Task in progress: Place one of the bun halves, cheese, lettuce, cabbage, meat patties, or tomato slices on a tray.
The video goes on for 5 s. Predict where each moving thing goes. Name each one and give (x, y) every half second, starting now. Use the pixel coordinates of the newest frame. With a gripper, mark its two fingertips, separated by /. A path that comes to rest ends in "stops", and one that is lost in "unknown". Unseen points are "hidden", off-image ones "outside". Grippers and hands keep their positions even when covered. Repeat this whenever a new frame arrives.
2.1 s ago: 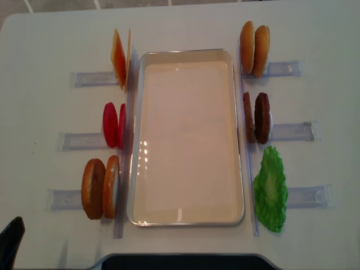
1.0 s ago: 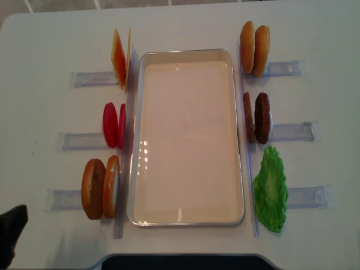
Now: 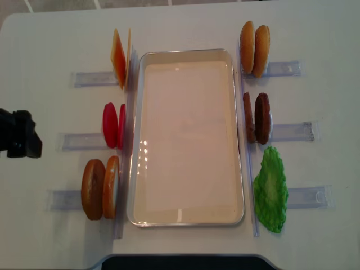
bun half with white cut face: (111, 187) (111, 187) (111, 187) (111, 187) (111, 187) (111, 187) (111, 187) (110, 188) (107, 187) (111, 176) (124, 166)
black gripper: (38, 157)/(0, 160) (51, 156)/(12, 160) (82, 159)/(43, 161) (107, 167)/(68, 167) (126, 177)/(86, 176) (132, 183)/(94, 180) (129, 189)/(97, 186) (115, 195)/(99, 191) (111, 192)/(98, 188) (113, 182)/(99, 177) (124, 172)/(112, 170)

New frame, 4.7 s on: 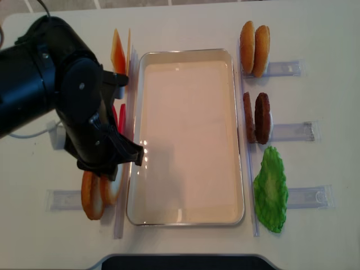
bun half with white cut face: (111, 173) (132, 161) (152, 149) (167, 148) (178, 153) (185, 156) (185, 156) (185, 156) (182, 160) (179, 163) (179, 163)
black gripper: (112, 180)/(99, 175) (131, 167)/(120, 166) (150, 154)/(141, 157) (164, 151)/(156, 156) (175, 156)/(167, 161) (183, 158)/(172, 164) (184, 157)/(170, 166) (185, 156)/(167, 167) (183, 156)/(161, 166) (181, 156)/(154, 164) (155, 152)/(125, 149)

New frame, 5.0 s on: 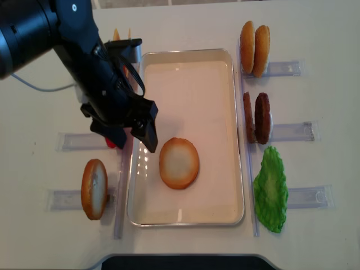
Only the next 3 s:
black gripper: (153, 152)/(122, 148) (137, 135)/(103, 128) (76, 105)/(41, 106) (41, 97)/(5, 100) (29, 141)/(0, 145) (21, 196)/(0, 200) (16, 229)/(0, 233)

